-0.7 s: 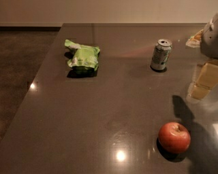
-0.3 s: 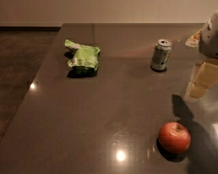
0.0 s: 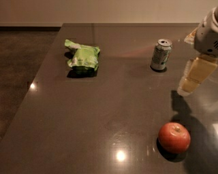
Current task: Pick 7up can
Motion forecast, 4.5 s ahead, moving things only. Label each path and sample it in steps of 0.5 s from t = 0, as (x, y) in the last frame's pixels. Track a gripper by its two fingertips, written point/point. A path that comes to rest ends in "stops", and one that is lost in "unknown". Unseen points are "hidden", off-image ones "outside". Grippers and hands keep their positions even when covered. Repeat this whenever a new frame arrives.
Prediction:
silver and green 7up can: (161, 55) (161, 55) (161, 55) (161, 55) (161, 55) (161, 55) (160, 55) (160, 55) (157, 52) (153, 49)
robot gripper: (182, 93)/(185, 40) (171, 82)/(185, 38) (163, 74)/(183, 37) (157, 67)/(178, 38) (153, 62)/(174, 39) (150, 60)/(170, 40) (151, 57)/(164, 44) (154, 55)/(160, 47) (151, 52)/(158, 44) (148, 49)/(155, 41)

